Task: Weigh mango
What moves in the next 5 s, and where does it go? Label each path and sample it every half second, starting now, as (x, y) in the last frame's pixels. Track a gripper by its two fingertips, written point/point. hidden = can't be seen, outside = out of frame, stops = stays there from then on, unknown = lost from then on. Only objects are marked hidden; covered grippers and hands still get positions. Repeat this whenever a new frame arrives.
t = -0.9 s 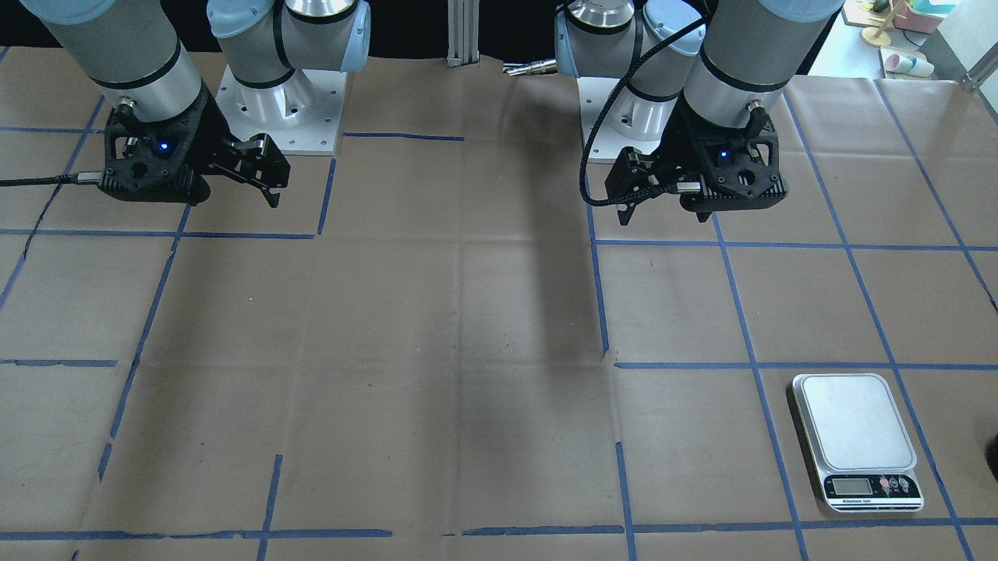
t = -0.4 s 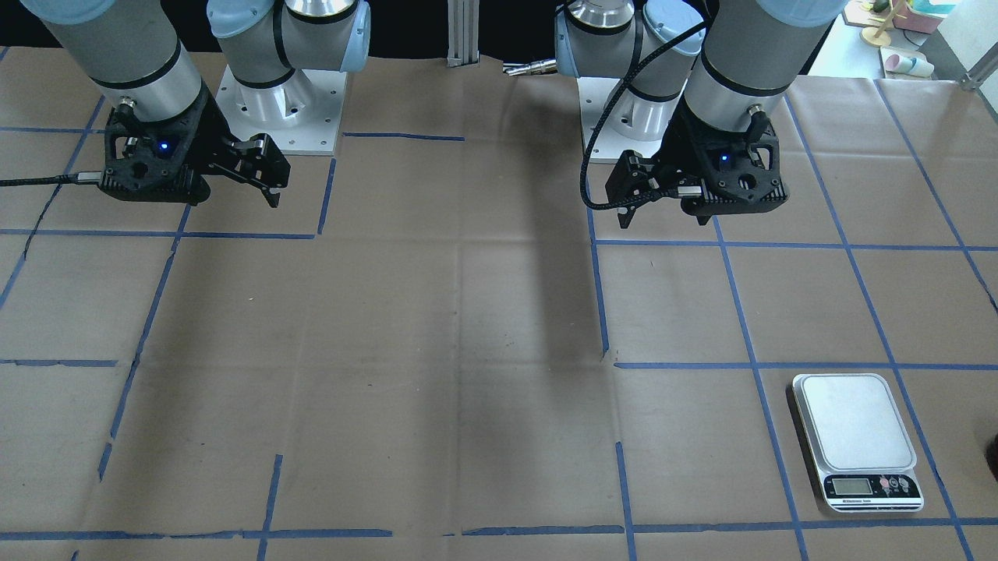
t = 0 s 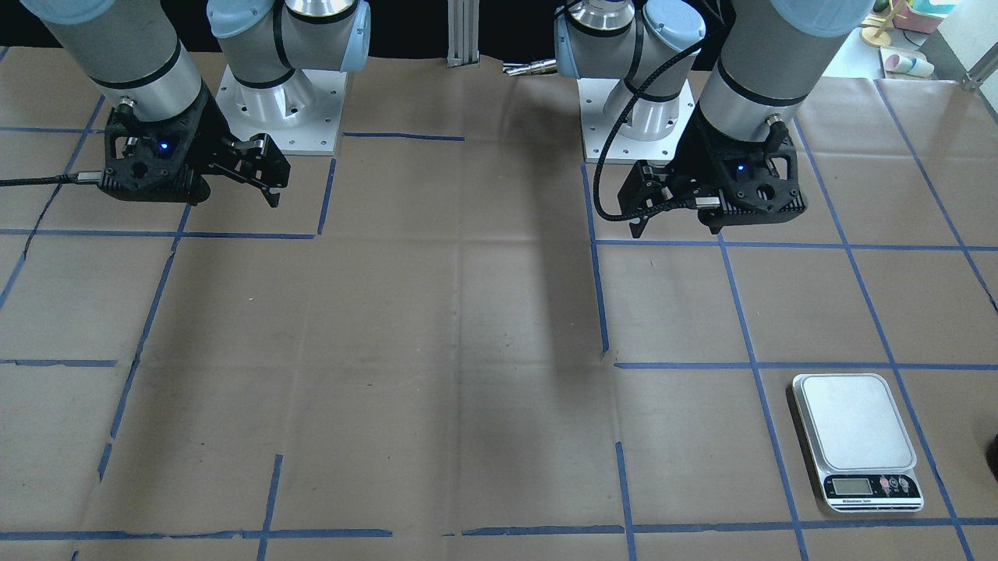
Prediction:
red-yellow mango: (996, 457) (996, 457) (996, 457) (996, 457) (996, 457) (996, 457) (996, 457) (961, 446) (921, 435) (881, 423) (878, 422)
robot's left gripper: (707, 229)/(637, 232) (818, 263)/(748, 268) outside/(952, 344) outside outside outside outside/(994, 477) outside (967, 431)/(934, 436) (891, 429)/(857, 436) (907, 430)/(861, 439)

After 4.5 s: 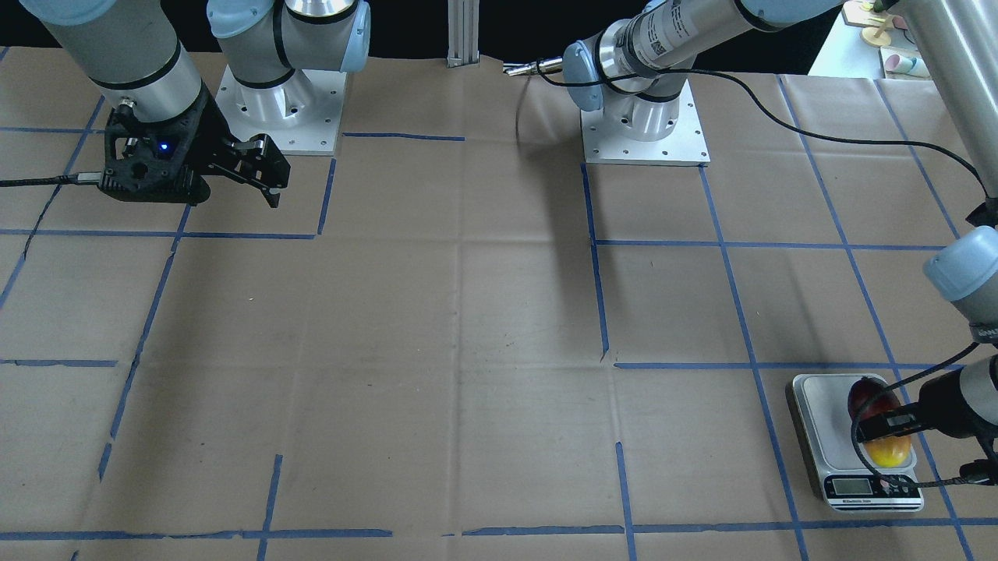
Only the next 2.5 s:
robot's left gripper: (890, 429)/(856, 436) (910, 429)/(862, 439) (920, 377)/(862, 394) (802, 296)/(739, 315) (701, 256)/(631, 266) (690, 237)/(618, 236)

